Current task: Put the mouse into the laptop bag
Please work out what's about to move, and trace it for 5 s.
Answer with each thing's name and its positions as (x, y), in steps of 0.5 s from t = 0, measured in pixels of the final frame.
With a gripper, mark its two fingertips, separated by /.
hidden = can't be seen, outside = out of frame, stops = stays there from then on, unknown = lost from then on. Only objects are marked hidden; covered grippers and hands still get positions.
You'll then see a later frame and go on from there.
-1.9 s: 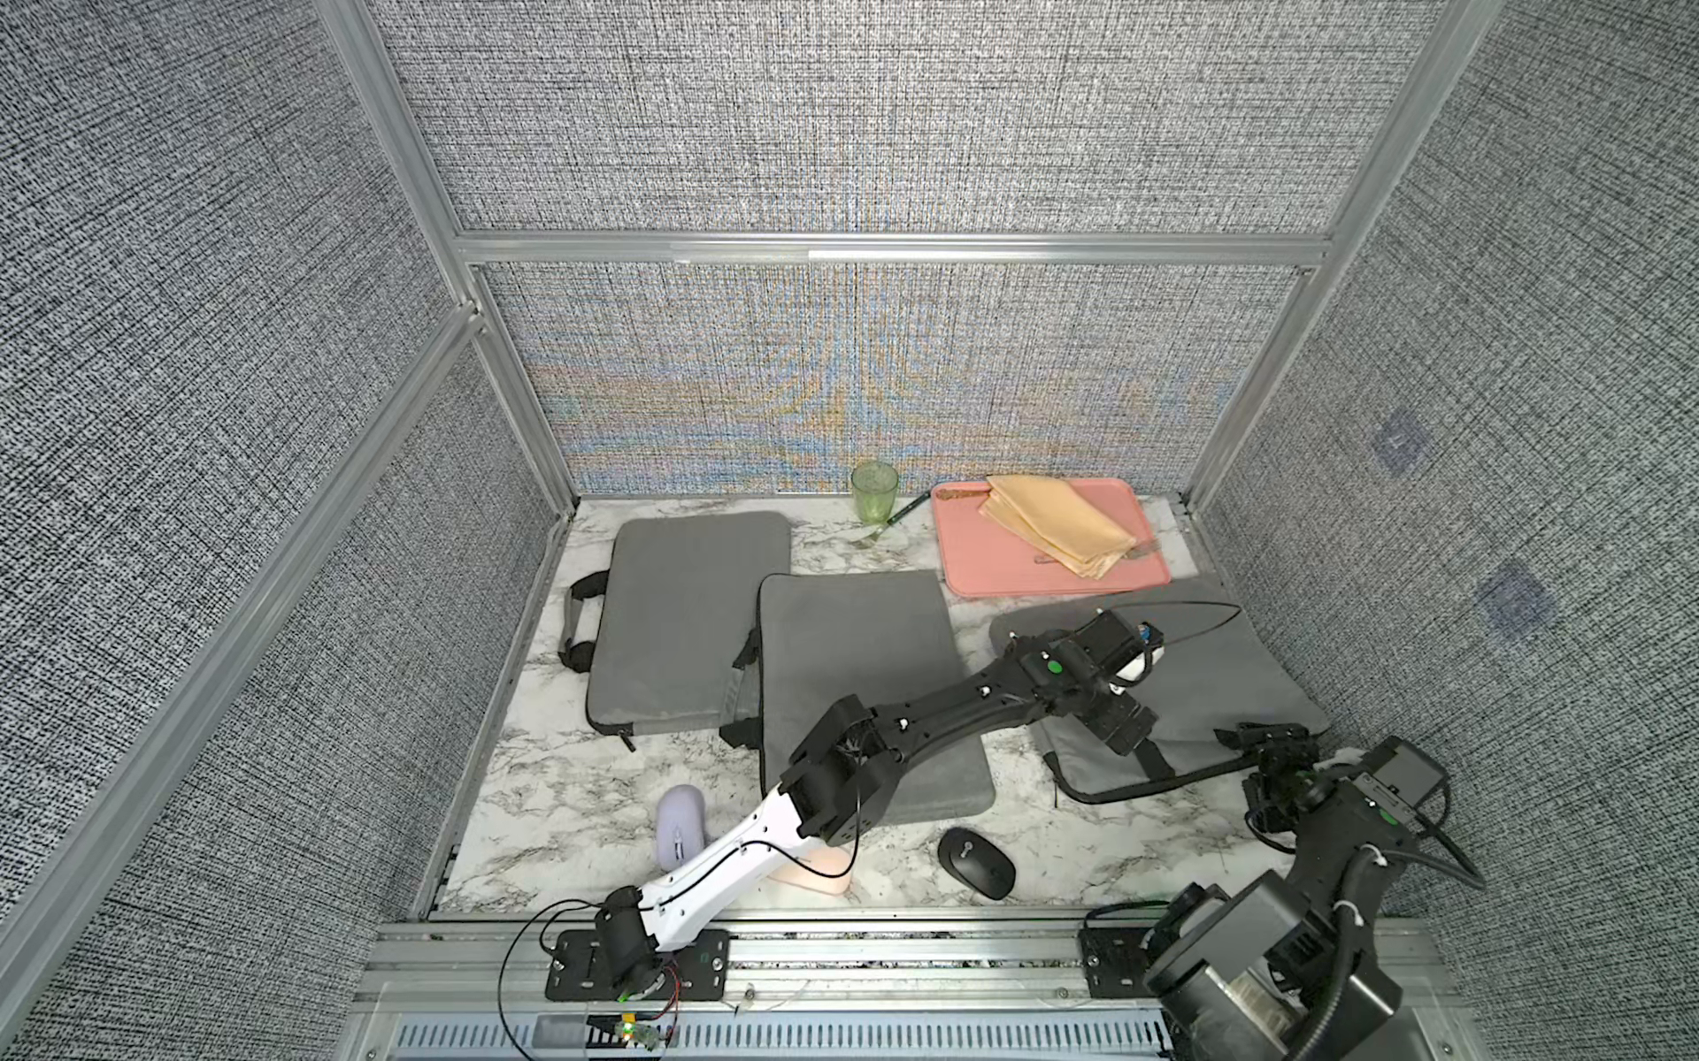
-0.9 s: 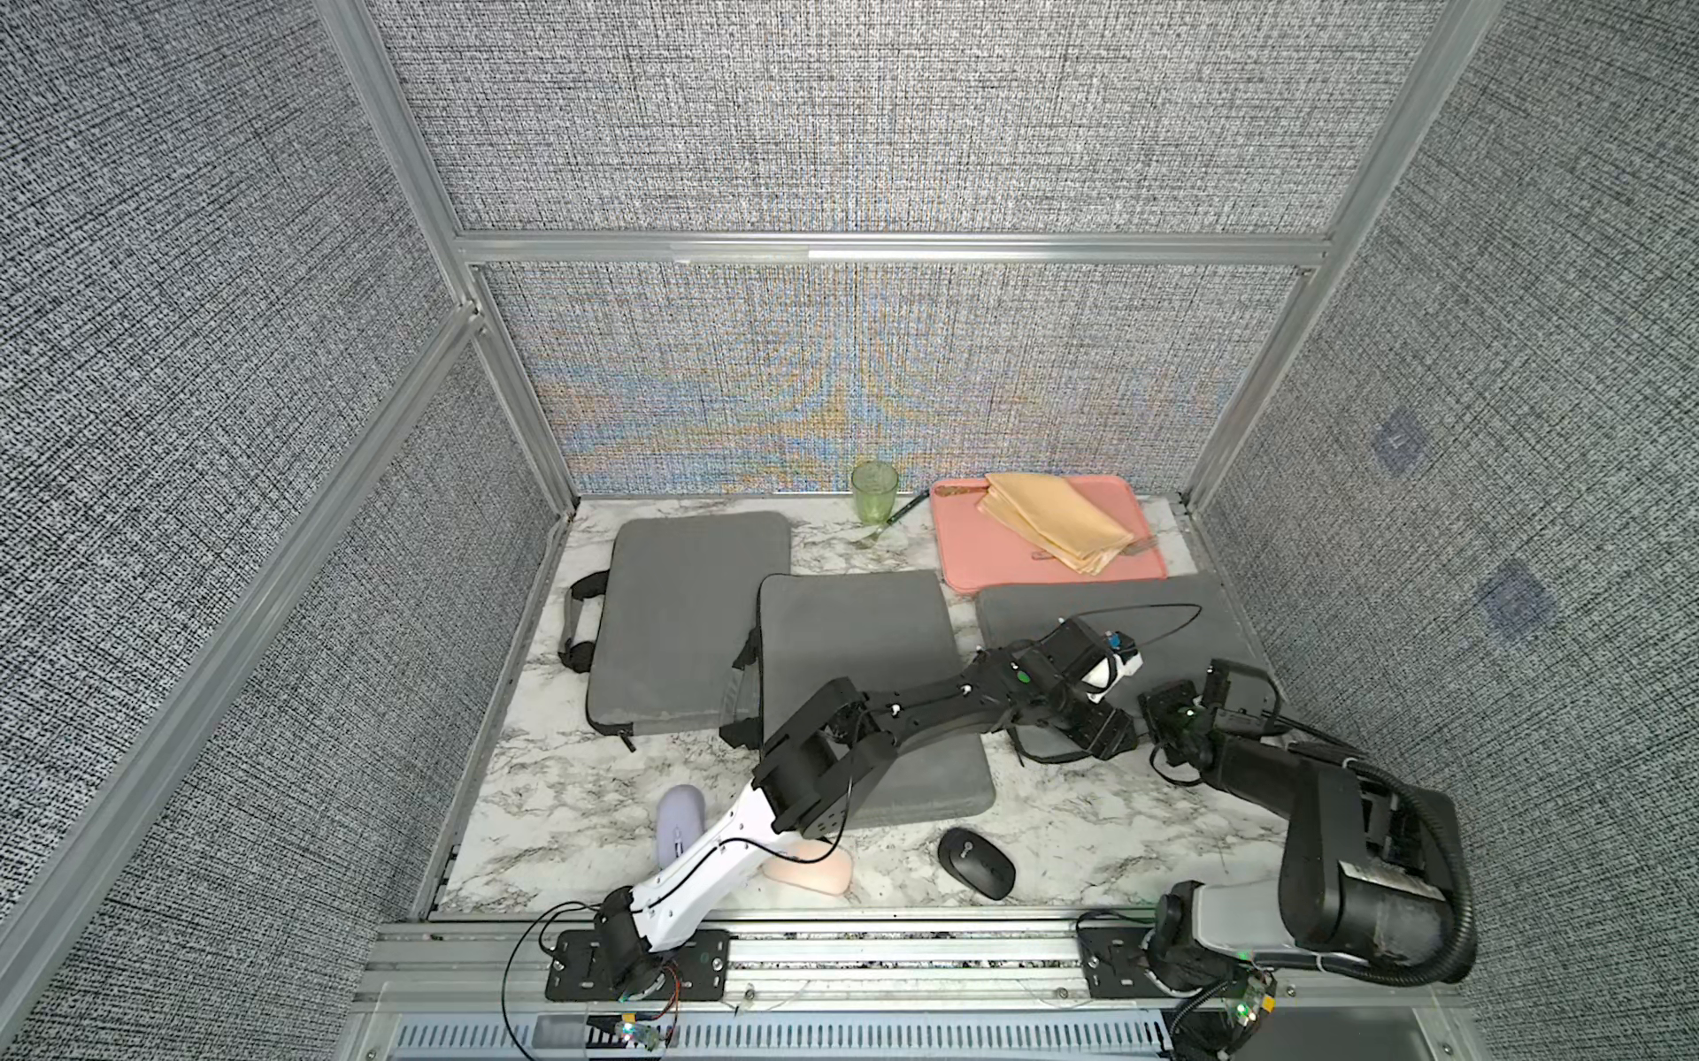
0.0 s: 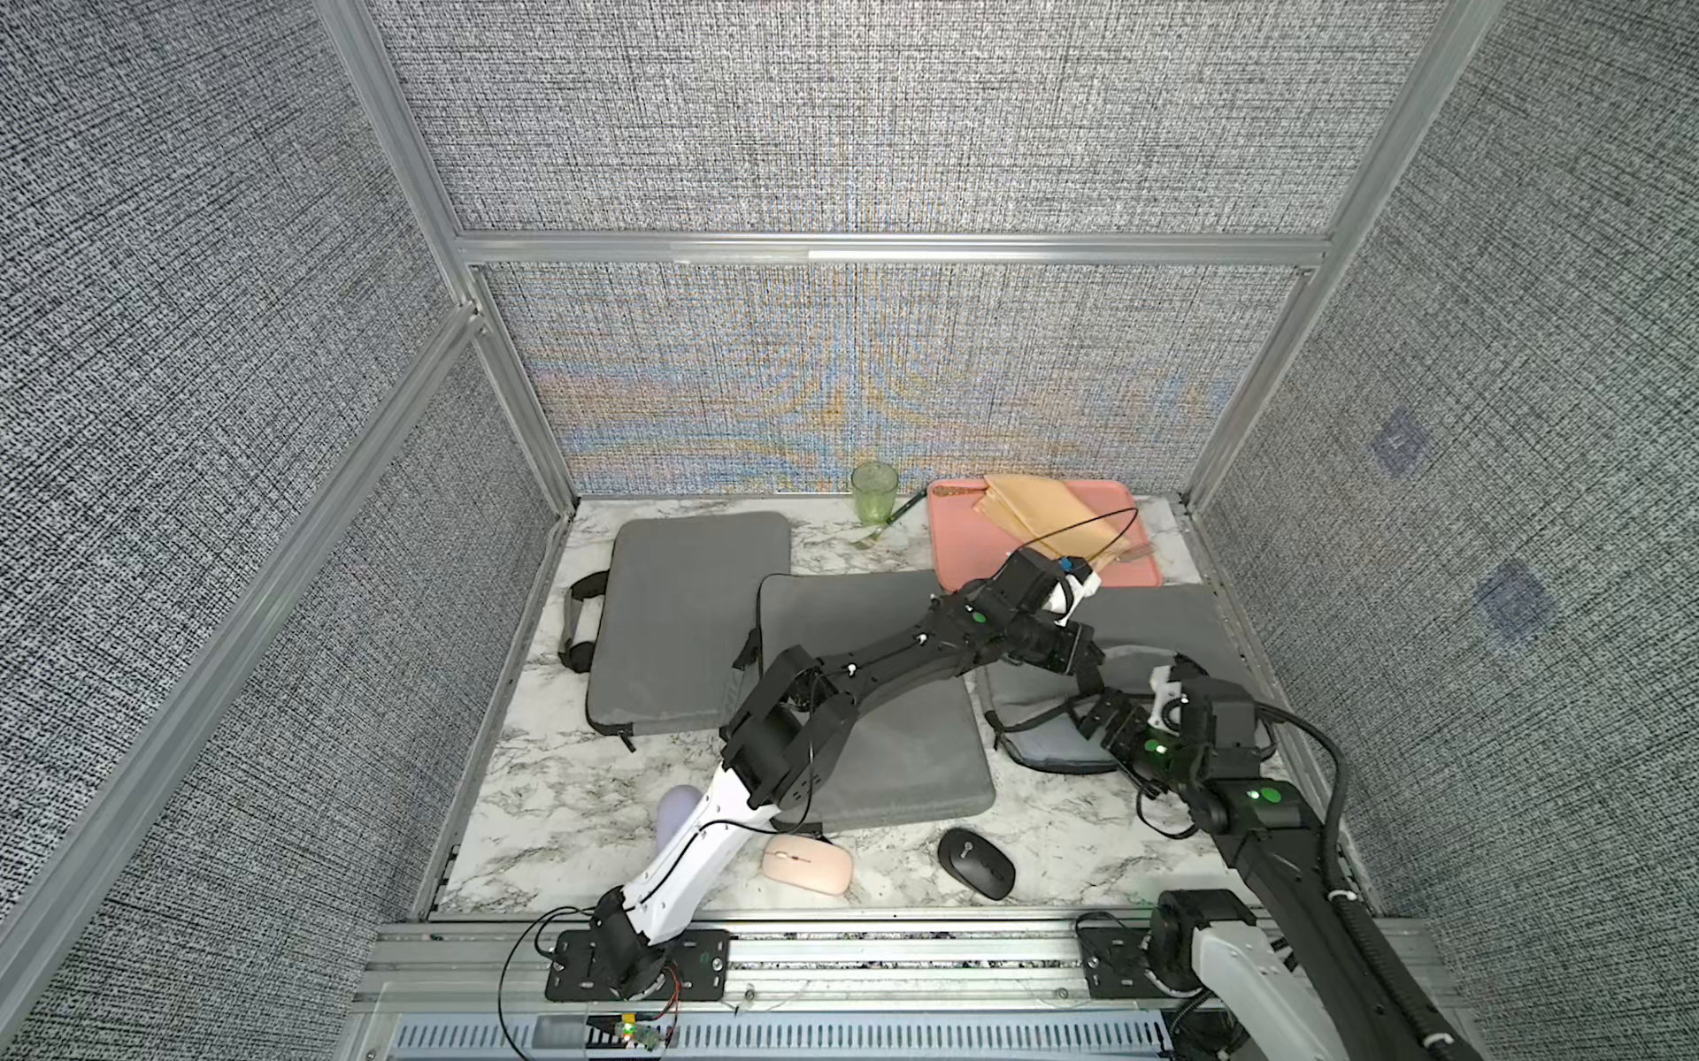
black mouse: (974, 862) (974, 862) (974, 862) (975, 864) (996, 847) (1115, 782) (1160, 768) (1184, 754) (1184, 745) hidden hidden
left gripper: (1096, 671)/(1102, 660) (1070, 653)/(1075, 645) (1054, 645)/(1057, 634) (1051, 642)/(1054, 631) (1052, 636)/(1054, 628) (1057, 634)/(1060, 626) (1064, 634)/(1068, 624) (1073, 635)/(1079, 622) (1053, 643)/(1063, 623) (996, 658)/(1014, 629) (971, 665)/(986, 634)
right gripper: (1072, 716)/(1091, 692) (972, 820)/(972, 782) (956, 889)/(940, 843) (965, 896)/(941, 845) (993, 878)/(970, 825) (1102, 805)/(1102, 758) (1145, 785)/(1149, 748) (1172, 767)/(1177, 734) (1171, 755)/(1176, 719) (1161, 748)/(1164, 709) (1092, 741)/(1100, 704)

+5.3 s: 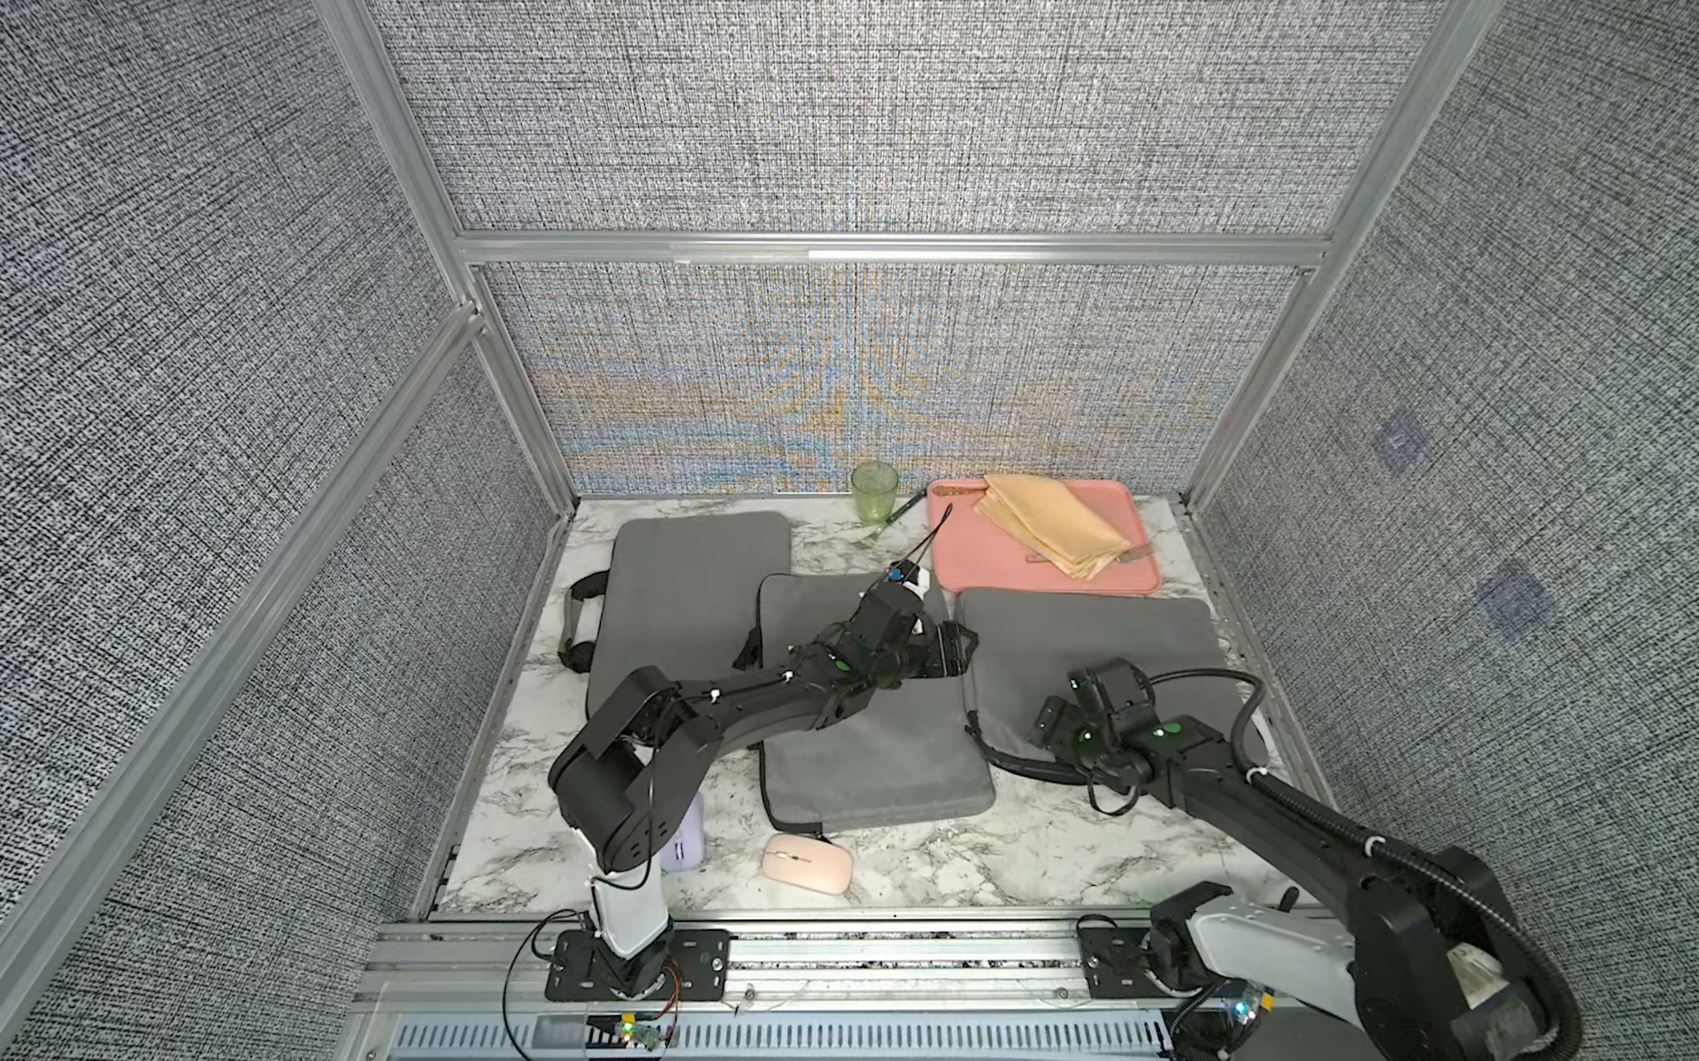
left gripper: (966, 666)/(977, 637) (988, 681)/(1000, 656) (1022, 703)/(1038, 679) (997, 699)/(1014, 670) (972, 695)/(990, 660) (922, 726)/(942, 689) (892, 744)/(913, 704) (896, 740)/(917, 701) (903, 737)/(922, 698) (918, 737)/(937, 700) (943, 737)/(958, 704)
right gripper: (1041, 737)/(1051, 703) (1065, 736)/(1083, 702) (1107, 732)/(1123, 700) (1078, 739)/(1092, 704) (1049, 745)/(1062, 708) (977, 798)/(987, 761) (939, 835)/(947, 798) (944, 821)/(955, 785) (940, 789)/(956, 754) (943, 781)/(956, 747) (952, 779)/(961, 745)

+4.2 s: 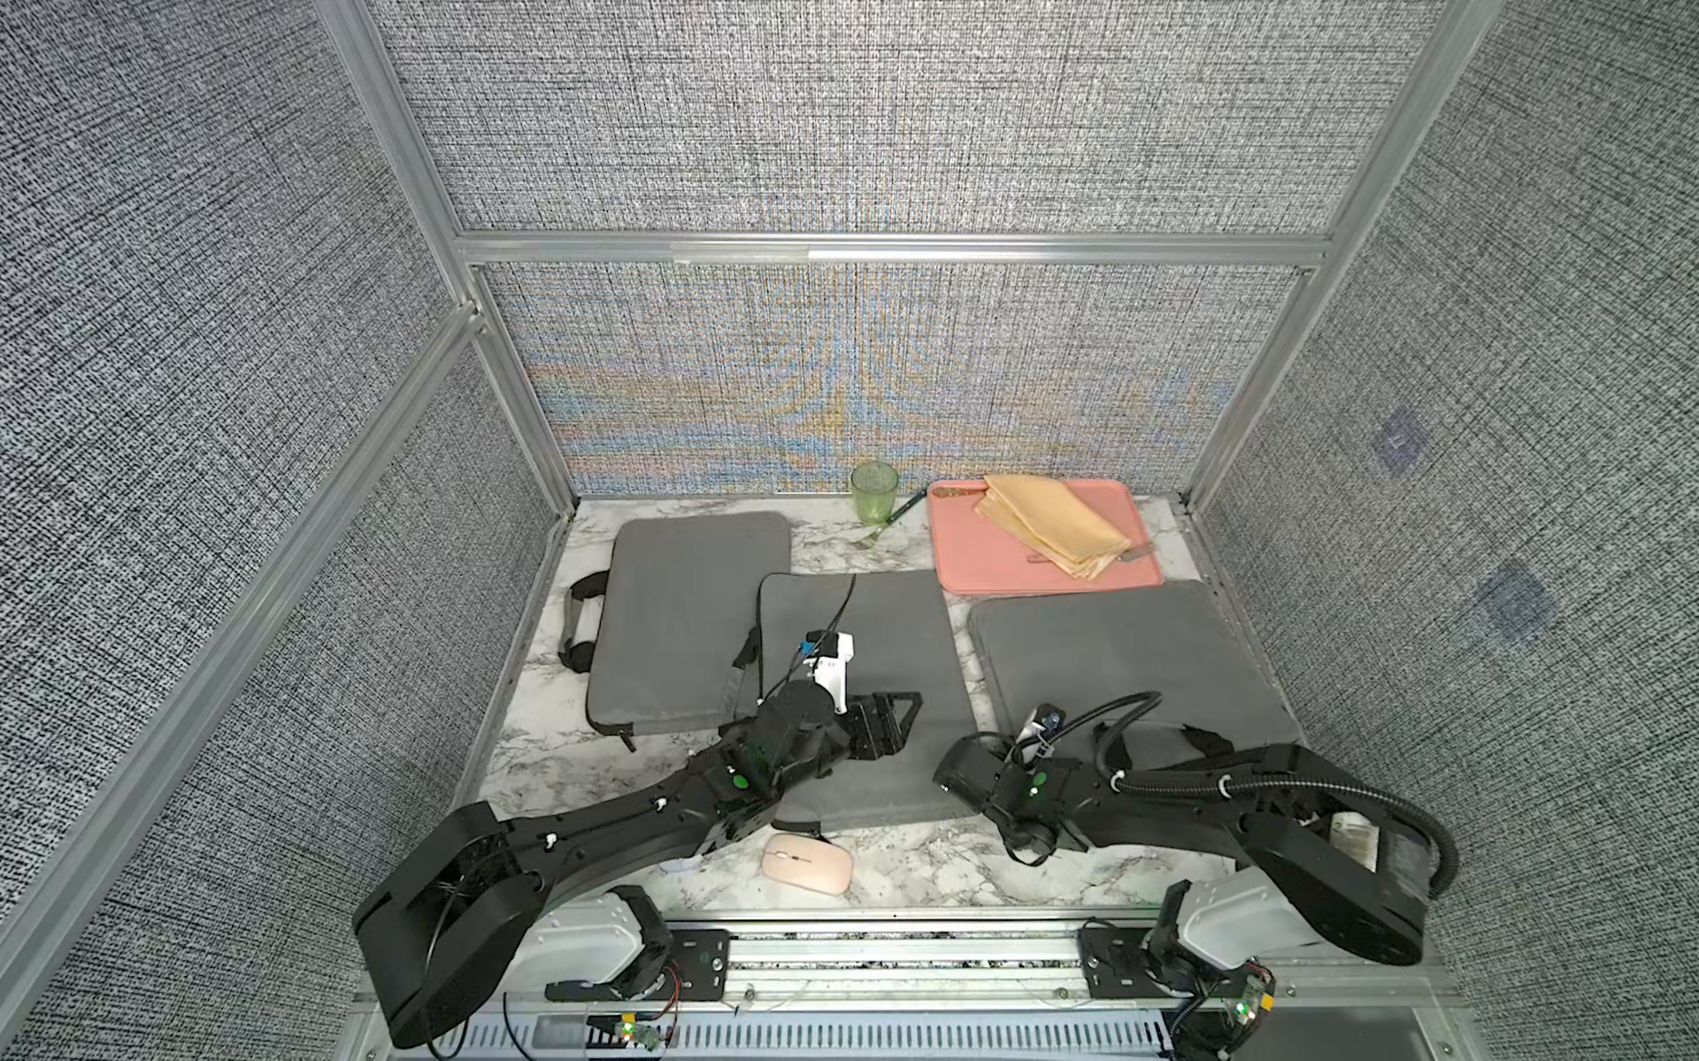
grey laptop bag: (1131, 682) (1122, 685) (1113, 688) (1106, 688) (1103, 684) (1097, 681) (1091, 678) (1082, 675) (1062, 655) (1046, 626) (1038, 642)
left gripper: (903, 737)/(924, 698) (928, 737)/(945, 702) (954, 737)/(967, 706) (971, 732)/(983, 704) (974, 721)/(990, 695) (971, 721)/(989, 695) (967, 721)/(988, 695) (957, 714)/(972, 693) (934, 674)/(945, 658) (916, 621)/(926, 605) (916, 642)/(926, 629)
right gripper: (937, 782)/(953, 748) (946, 780)/(958, 746) (955, 778)/(963, 744) (963, 783)/(970, 751) (967, 795)/(977, 766) (969, 793)/(977, 760) (971, 791)/(977, 755) (986, 779)/(991, 744) (1033, 782)/(1043, 751) (1051, 798)/(1065, 767) (1030, 788)/(1035, 756)

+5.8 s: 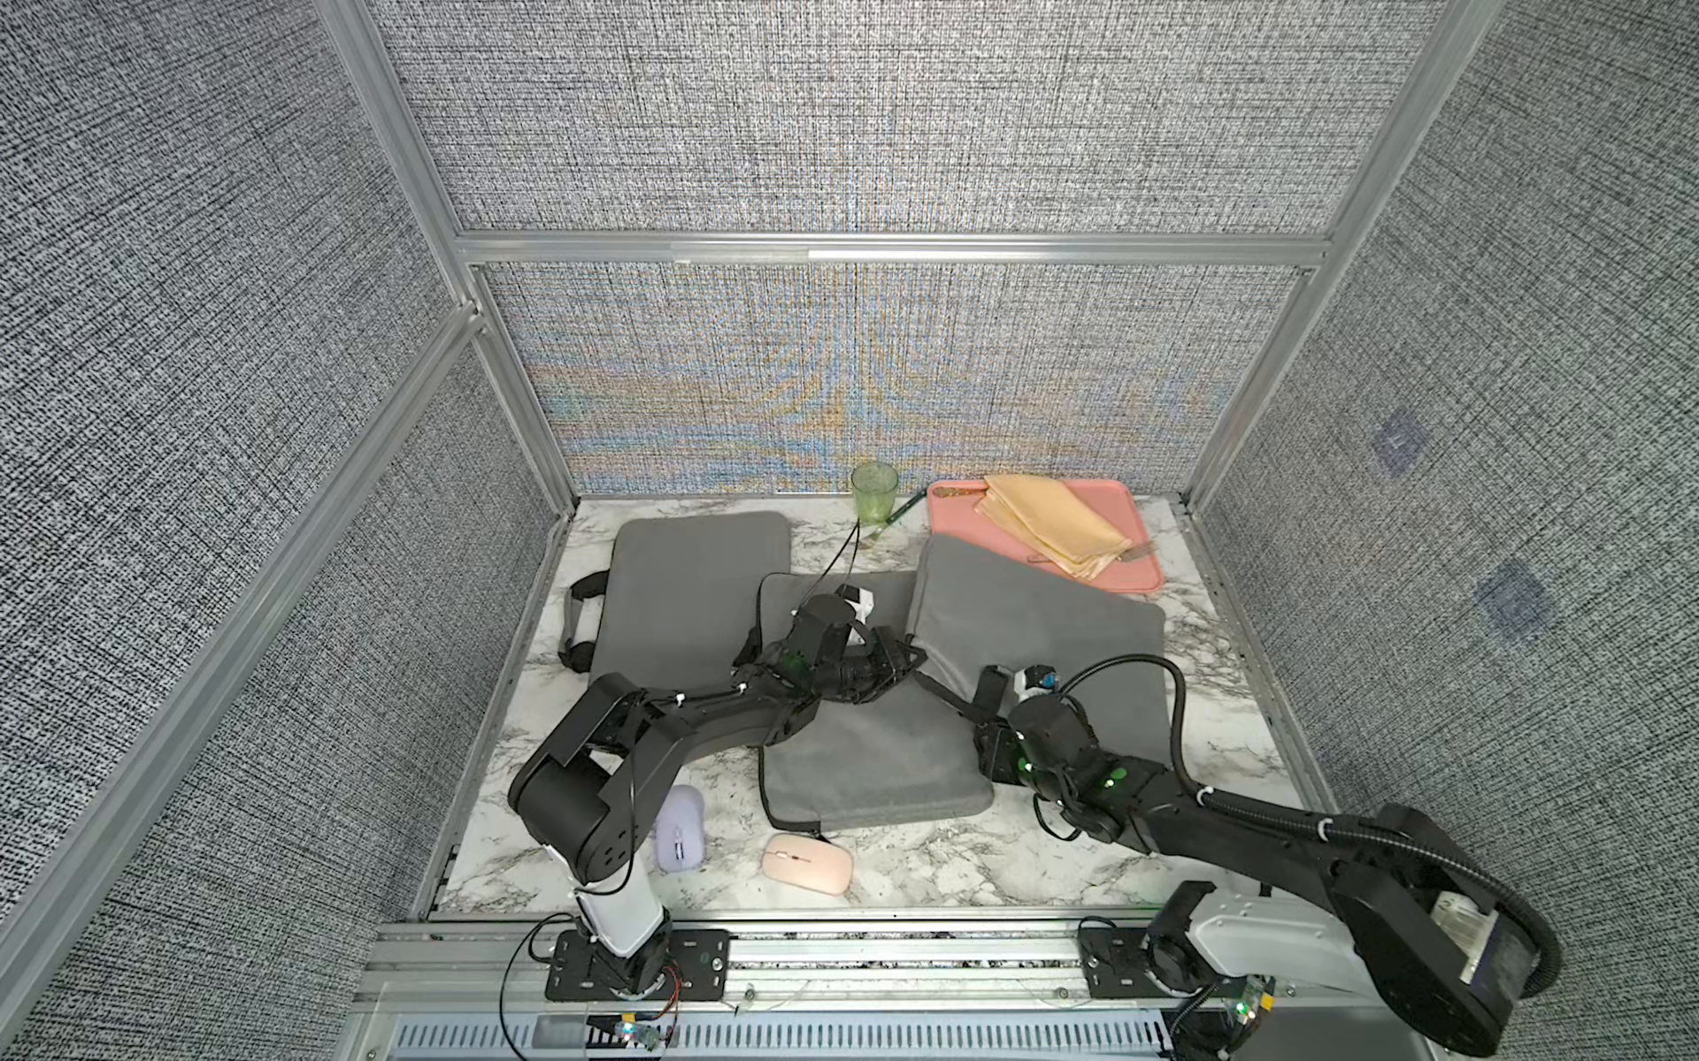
left gripper: (913, 668)/(926, 655) (910, 666)/(924, 650) (924, 663)/(934, 647) (905, 639)/(916, 623) (905, 601)/(920, 584) (917, 602)/(933, 581) (954, 649)/(970, 624) (997, 692)/(1013, 668) (1004, 681)/(1021, 661) (997, 678)/(1017, 656) (982, 716)/(1005, 693)
right gripper: (980, 759)/(982, 724) (985, 753)/(990, 719) (1009, 767)/(1017, 732) (1041, 790)/(1051, 756) (1041, 800)/(1051, 765) (1021, 804)/(1030, 769) (1002, 799)/(1009, 765) (1010, 795)/(1014, 762) (1019, 804)/(1021, 771) (1013, 811)/(1013, 776) (993, 798)/(992, 764)

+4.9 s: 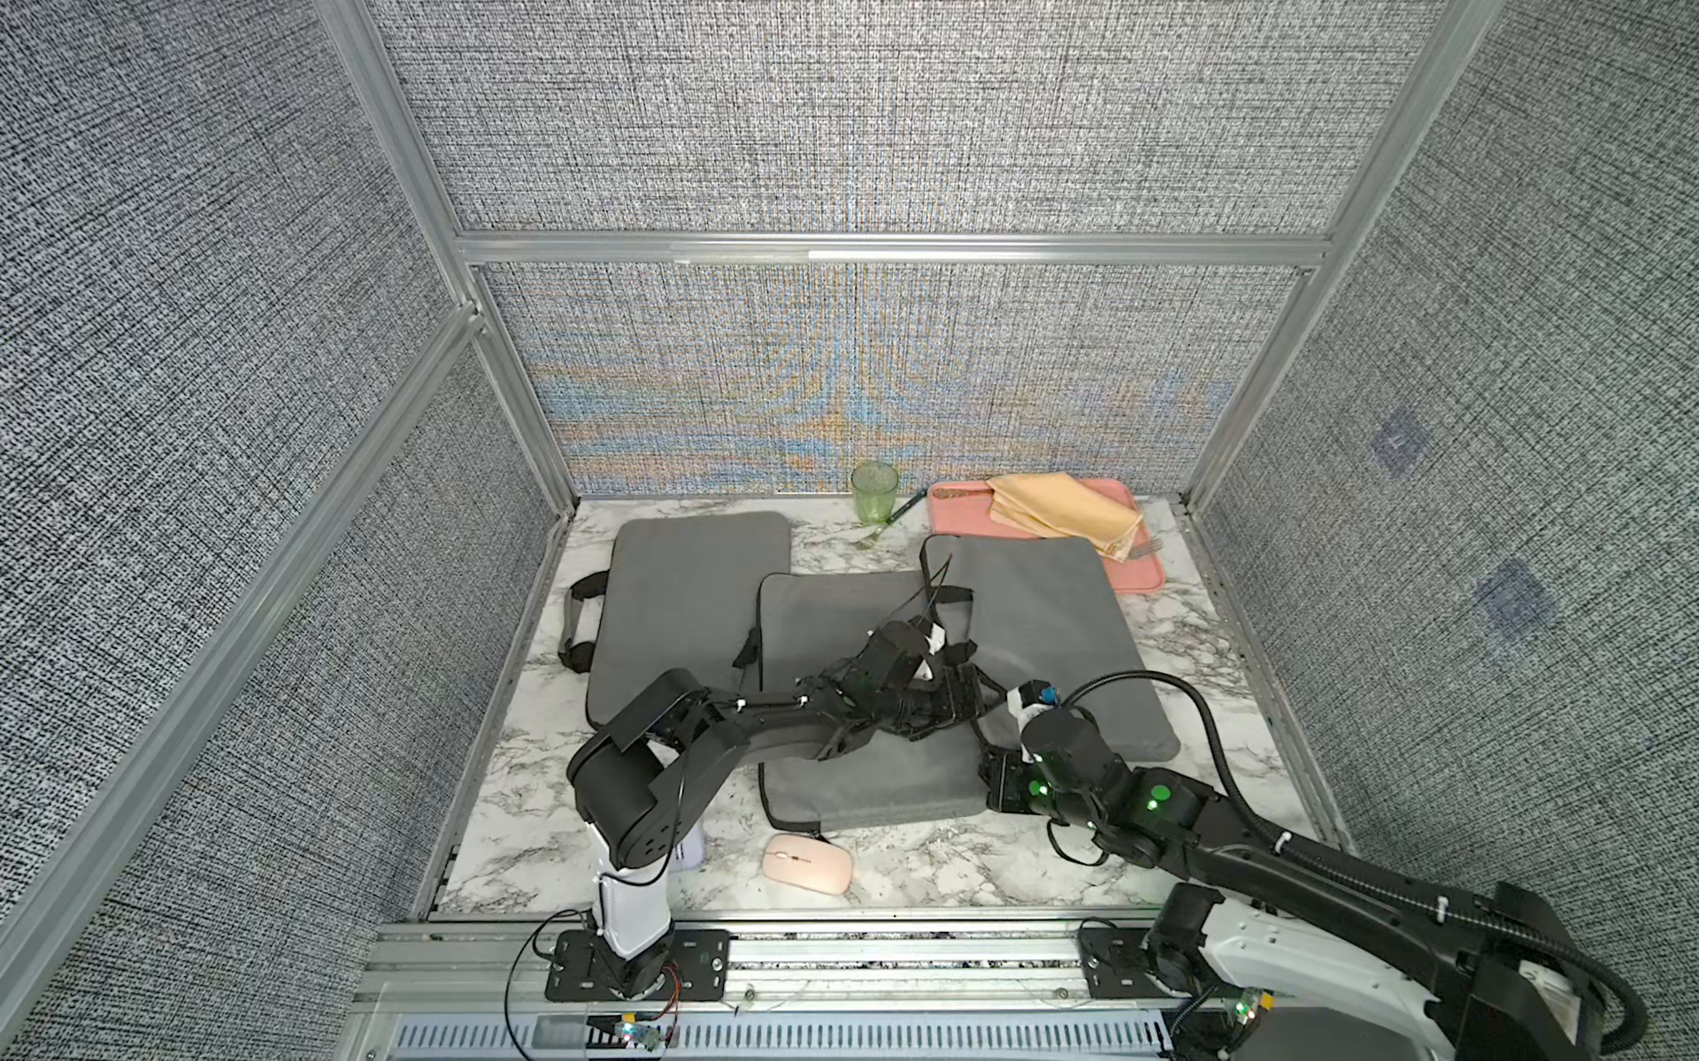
grey laptop bag: (1051, 647) (1051, 645) (1054, 643) (1070, 641) (1129, 653) (1138, 660) (1136, 660) (1135, 669) (1133, 691) (1130, 709) (1126, 713)
left gripper: (982, 716)/(1006, 692) (982, 716)/(1002, 697) (987, 710)/(1005, 694) (1006, 709)/(1025, 693) (1062, 717)/(1081, 702) (1077, 727)/(1099, 711) (1046, 713)/(1070, 687) (959, 704)/(976, 665) (880, 734)/(888, 691) (818, 757)/(818, 709) (822, 747)/(820, 700)
right gripper: (988, 796)/(988, 761) (1013, 807)/(1009, 775) (1041, 801)/(1037, 773) (1061, 801)/(1066, 770) (1090, 814)/(1104, 777) (1098, 812)/(1108, 776) (1079, 776)/(1086, 739) (1046, 746)/(1066, 714) (1048, 766)/(1075, 753) (1036, 762)/(1071, 766) (971, 662)/(1010, 669)

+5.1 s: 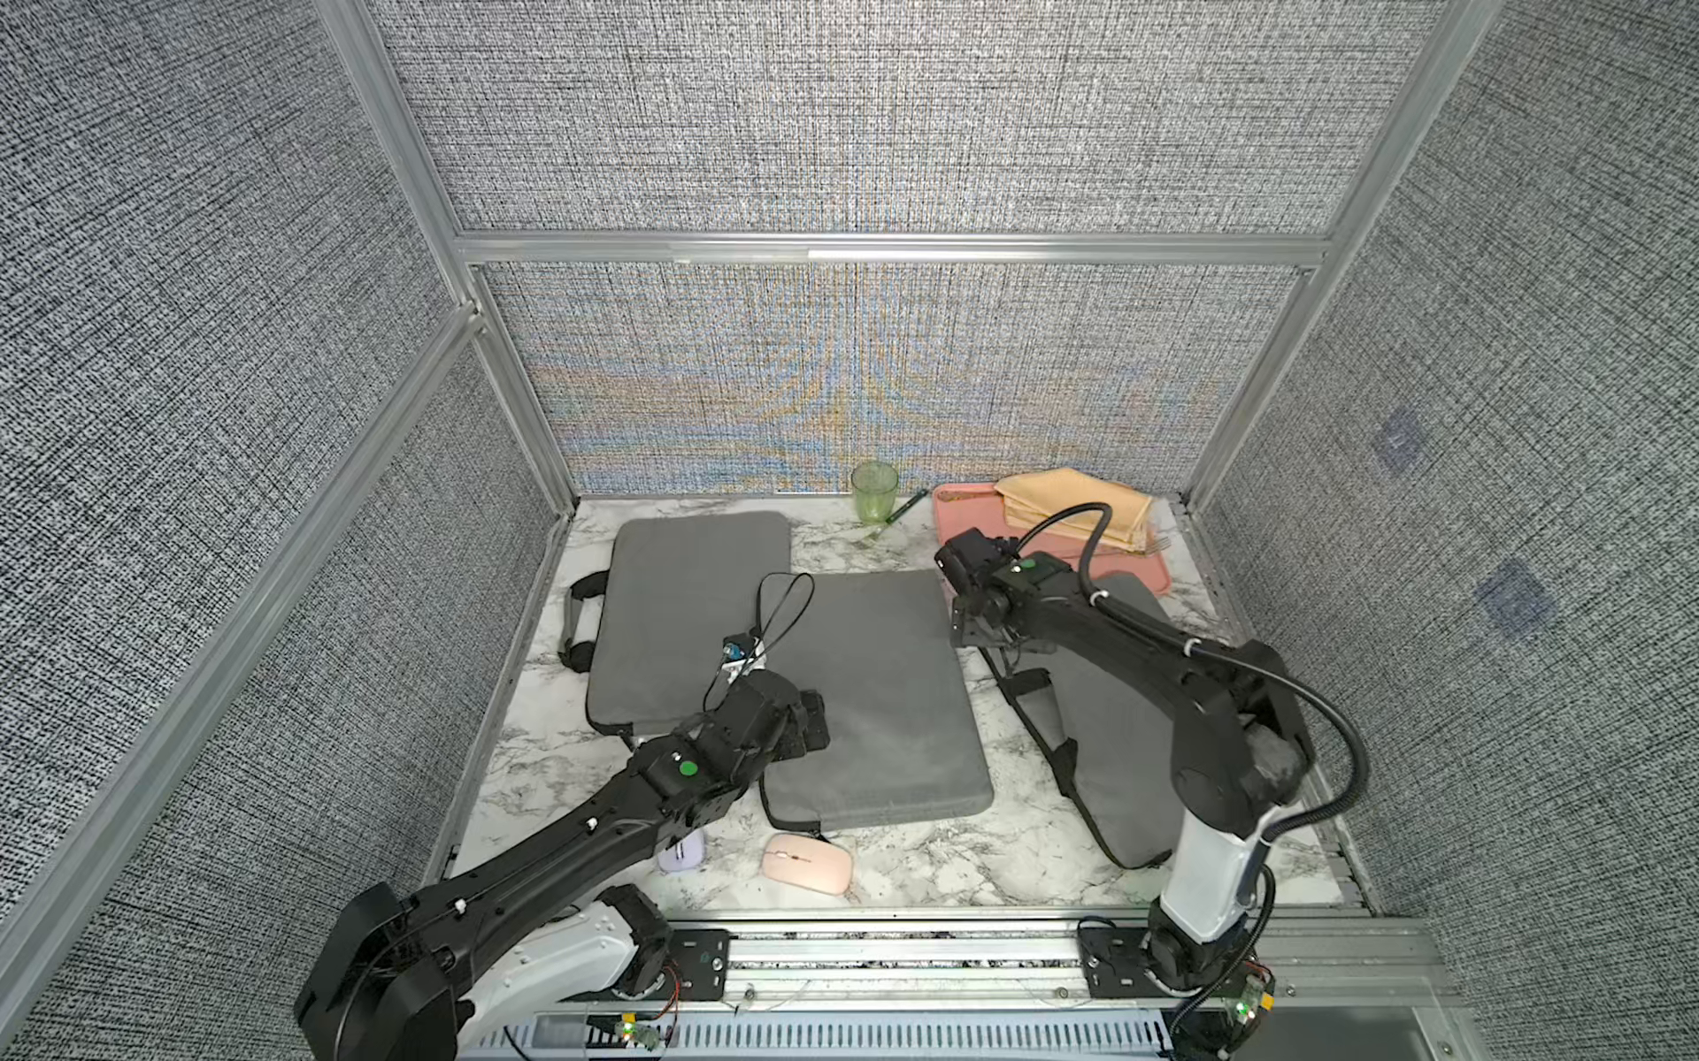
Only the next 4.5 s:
grey laptop bag: (1126, 714) (1127, 715) (1128, 716) (1142, 717) (1164, 719) (1174, 719) stops
grey laptop bag: (868, 695) (868, 695) (876, 693) (895, 692) (917, 692) stops
grey laptop bag: (685, 621) (685, 621) (685, 621) (690, 623) (699, 628) (701, 629) (701, 629) (691, 632) (666, 651) (653, 663)
left gripper: (823, 745)/(820, 698) (818, 725)/(806, 682) (836, 717)/(822, 676) (861, 709)/(849, 668) (880, 702)/(869, 660) (856, 626)/(843, 588) (862, 584)/(851, 560) (811, 566)/(791, 560) (763, 571)/(740, 568) (763, 600)/(741, 586)
right gripper: (958, 642)/(998, 650) (1027, 646)/(1069, 669) (1016, 659)/(1054, 680) (995, 660)/(1033, 678) (1013, 649)/(1050, 672) (957, 689)/(1000, 695) (909, 767)/(941, 772) (896, 795)/(925, 802) (935, 805)/(952, 786) (961, 804)/(969, 769)

